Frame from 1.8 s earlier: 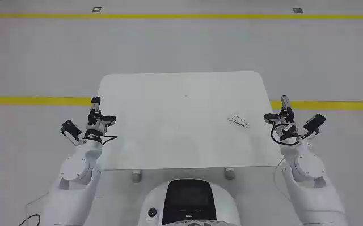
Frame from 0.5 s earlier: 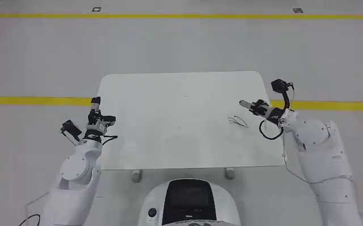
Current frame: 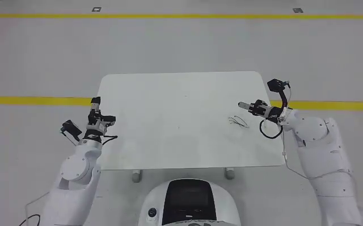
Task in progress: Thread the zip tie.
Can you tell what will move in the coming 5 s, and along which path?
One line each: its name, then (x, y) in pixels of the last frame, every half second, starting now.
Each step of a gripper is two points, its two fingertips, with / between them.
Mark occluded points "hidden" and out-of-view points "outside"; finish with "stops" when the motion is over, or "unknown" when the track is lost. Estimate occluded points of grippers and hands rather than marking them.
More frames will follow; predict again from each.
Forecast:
robot's right gripper: (238, 104)/(255, 105) (230, 118)/(252, 107) (229, 116)/(251, 106) (226, 124)/(247, 113) (228, 128)/(249, 116) (229, 126)/(252, 114) (228, 126)/(251, 114) (229, 126)/(251, 114) (234, 123)/(250, 114) (239, 119)/(240, 119) (236, 119)/(238, 118)

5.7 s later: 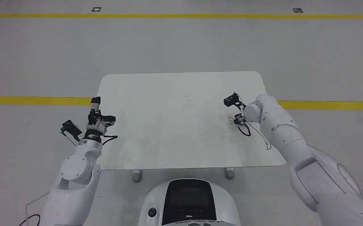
black zip tie: (236, 120) (236, 120) (237, 120) (237, 120) (237, 119) (239, 117) (241, 113) (238, 115) (235, 115) (232, 116) (229, 115)
robot's right gripper: (235, 121)/(236, 121) (233, 122)/(237, 120) (235, 121)/(237, 120) (236, 120)/(238, 120) (236, 121)/(237, 121) (239, 117)/(240, 117) (242, 113)/(242, 113) (237, 116)/(237, 116) (234, 115)/(235, 115) (229, 116)/(229, 116) (227, 115)/(227, 116)

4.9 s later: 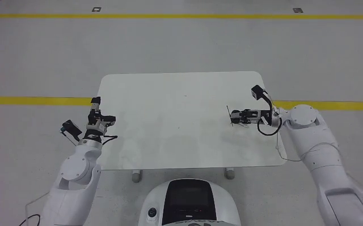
black zip tie: (230, 116) (227, 113) (225, 110) (222, 107) (219, 108) (214, 108) (212, 107) stops
robot's left gripper: (110, 117)/(96, 98) (110, 117)/(96, 98) (110, 117)/(96, 97) (105, 108)/(109, 96) (137, 112)/(155, 111) (147, 110)/(168, 115) (175, 112)/(204, 127) (181, 112)/(211, 134) (191, 113)/(220, 138) (193, 103)/(213, 130) (194, 100)/(211, 128)
robot's right gripper: (229, 116)/(229, 116) (228, 106)/(228, 106) (226, 106)/(226, 106) (222, 106)/(222, 106) (217, 106)/(217, 106) (214, 107)/(214, 107) (210, 104)/(210, 105) stops

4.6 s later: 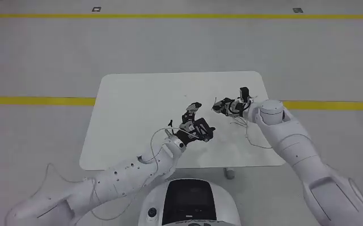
black zip tie: (213, 106) (211, 106) (210, 105) (208, 105) (207, 105) (205, 103) stops
robot's left gripper: (195, 101)/(213, 129) (195, 98)/(209, 126) (193, 95)/(207, 123) (195, 90)/(203, 120) (197, 93)/(203, 123) (200, 98)/(203, 118) (200, 100)/(202, 111) (200, 102)/(201, 108) (200, 103)/(201, 107) (201, 105)/(201, 106) (202, 107)/(202, 107)
robot's right gripper: (213, 104)/(213, 104) (211, 105)/(211, 105) (209, 105)/(209, 105) (208, 104)/(208, 105) (206, 104)/(207, 104) (204, 101)/(204, 102) stops

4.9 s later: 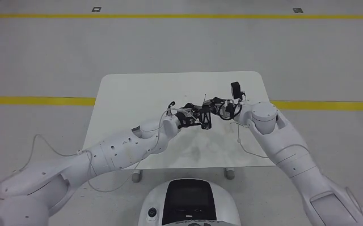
black zip tie: (203, 103) (201, 106) (199, 104) (193, 102) (191, 101) (190, 102) (184, 103) (184, 102) (184, 99) (186, 97) (190, 95)
robot's left gripper: (201, 106)/(201, 107) (200, 106)/(200, 106) (200, 104)/(200, 104) (190, 102)/(191, 102) (190, 101)/(190, 101) (186, 99)/(187, 99) (179, 102)/(179, 102) (178, 102)/(178, 102) (175, 99)/(175, 99) (177, 98)/(177, 98) (180, 97)/(180, 97)
robot's right gripper: (202, 102)/(203, 102) (202, 96)/(206, 109) (209, 92)/(215, 115) (209, 92)/(215, 115) (209, 92)/(215, 115) (209, 92)/(215, 115) (209, 92)/(215, 115) (208, 93)/(214, 115) (214, 97)/(211, 115) (215, 96)/(210, 113) (221, 88)/(208, 105)

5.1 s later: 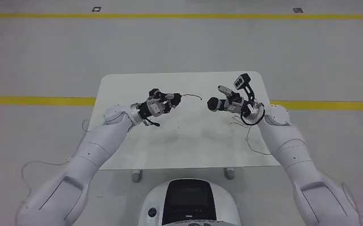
robot's right gripper: (221, 86)/(208, 103) (218, 88)/(204, 105) (216, 88)/(203, 101) (208, 91)/(202, 97) (207, 92)/(203, 96) (206, 94)/(204, 96) (206, 94)/(201, 100) (205, 95)/(200, 102) (207, 95)/(200, 104) (205, 94)/(200, 100) (204, 94)/(200, 98)

